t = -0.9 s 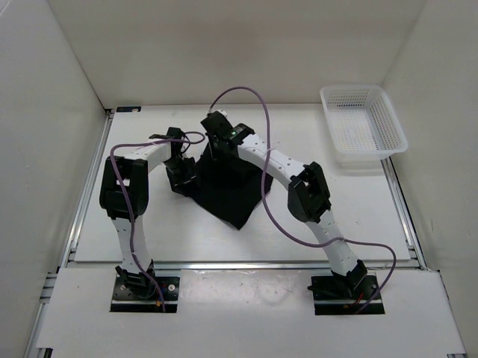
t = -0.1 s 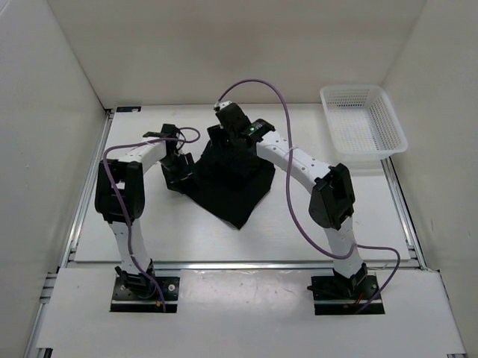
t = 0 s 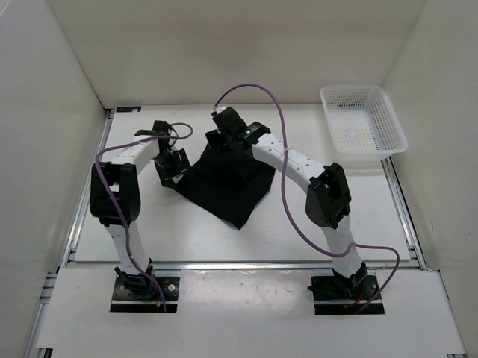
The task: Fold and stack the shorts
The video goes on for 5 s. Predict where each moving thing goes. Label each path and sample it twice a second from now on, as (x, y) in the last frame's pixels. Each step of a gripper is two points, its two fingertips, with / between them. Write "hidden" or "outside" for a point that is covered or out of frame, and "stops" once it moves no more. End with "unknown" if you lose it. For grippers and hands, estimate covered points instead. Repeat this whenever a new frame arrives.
black shorts: (226, 184) (223, 184) (224, 183) (224, 183) (222, 183) (223, 181) (222, 181) (221, 186) (219, 189) stops
robot's left gripper: (178, 189)/(193, 181) (165, 183)/(179, 174) (165, 183)/(179, 175) (165, 189)/(179, 181) (165, 189)/(178, 181) (165, 189)/(179, 181) (167, 190)/(180, 182) (172, 194)/(184, 187) (175, 195)/(187, 188) (176, 195)/(187, 188) (167, 173)/(182, 163)
robot's right gripper: (216, 159)/(233, 152) (220, 177)/(235, 167) (227, 170)/(236, 165) (225, 173)/(235, 167) (218, 180)/(231, 171) (225, 177)/(229, 174) (227, 169)/(227, 169) (223, 157)/(223, 157) (219, 161)/(219, 161) (209, 185)/(209, 185) (205, 198)/(222, 184)

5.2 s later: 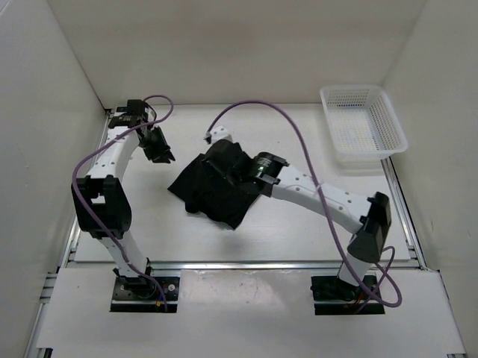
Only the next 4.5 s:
black shorts: (217, 189) (217, 189) (217, 189) (218, 188) (216, 187) (207, 179) stops
robot's left gripper: (171, 162)/(175, 160) (190, 190)/(207, 185) (193, 181)/(194, 181) (177, 202)/(195, 195) (187, 196)/(188, 196) (176, 178)/(184, 175) (152, 168)/(172, 159) (173, 182)/(176, 181) (169, 182)/(183, 176) (151, 146)/(173, 136)
robot's right gripper: (215, 181)/(234, 172) (244, 192)/(264, 189) (248, 190)/(268, 187) (251, 196)/(271, 193) (252, 195)/(272, 192) (252, 195)/(272, 192) (253, 191)/(262, 190) (200, 189)/(200, 189) (209, 194)/(221, 191) (282, 157)/(312, 160)

